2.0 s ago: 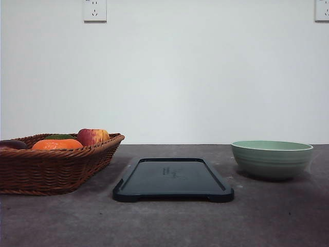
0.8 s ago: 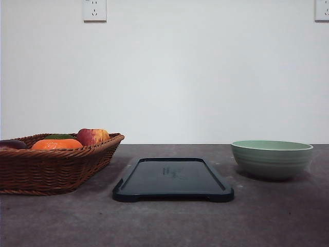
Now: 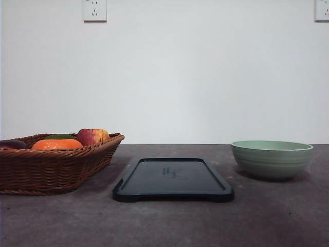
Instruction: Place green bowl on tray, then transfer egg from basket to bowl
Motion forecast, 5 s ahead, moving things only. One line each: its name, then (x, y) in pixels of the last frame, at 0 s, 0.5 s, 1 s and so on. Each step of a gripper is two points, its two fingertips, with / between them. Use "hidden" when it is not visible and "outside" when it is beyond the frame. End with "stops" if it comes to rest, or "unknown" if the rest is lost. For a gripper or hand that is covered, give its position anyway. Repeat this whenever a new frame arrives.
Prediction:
green bowl: (272, 160) (272, 160) (272, 160) (272, 160) (272, 160) (272, 160) (273, 160) (278, 147) (210, 116) (171, 147) (168, 157)
robot's right gripper: outside (327, 80)/(328, 80) (317, 82)/outside (323, 73)/outside (295, 102)/(314, 105) (295, 144)/(314, 146) (305, 156)/(306, 156) (308, 138)/(308, 138) (231, 110)/(231, 110) (196, 141)/(196, 141) (189, 149)/(202, 152)

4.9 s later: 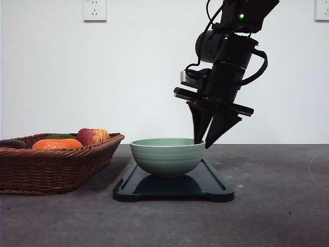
brown egg: hidden hidden hidden hidden hidden hidden hidden hidden hidden (45, 131) (102, 107)
robot's left gripper: outside outside outside outside outside/(15, 63) (43, 103)/(60, 101) (46, 155)/(63, 155) (46, 163)/(63, 164) (48, 164)/(60, 164) (47, 140)/(59, 140) (101, 78)/(111, 73)
robot's right gripper: (189, 149)/(202, 152) (190, 108)/(201, 111) (223, 99)/(237, 102) (271, 100)/(286, 103) stops

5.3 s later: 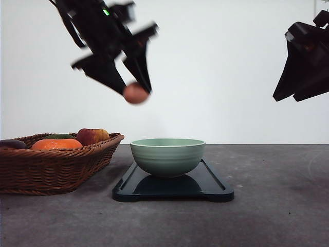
brown egg: (136, 93) (168, 125) (167, 133) (167, 142) hidden hidden hidden hidden hidden hidden hidden
robot's left gripper: (137, 94)/(148, 90) (171, 126)/(183, 124) (171, 139)/(183, 138) (171, 150)/(182, 149) (171, 158)/(183, 158) (170, 163)/(183, 163) (166, 159)/(184, 159) (162, 120)/(180, 118) (130, 94)/(149, 89) (47, 99)/(66, 94) (8, 92)/(28, 89)

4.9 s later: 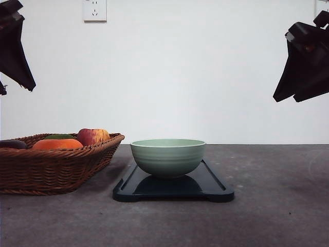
robot's left gripper: (9, 91)/(30, 88) (13, 95)/(13, 95) (12, 93)/(12, 93) outside outside outside stops
robot's right gripper: (272, 100)/(287, 101) (279, 101)/(280, 101) (275, 94)/(276, 94) (275, 94)/(276, 94) (275, 94)/(276, 94) (275, 94)/(276, 94) (275, 94)/(276, 94) outside outside stops

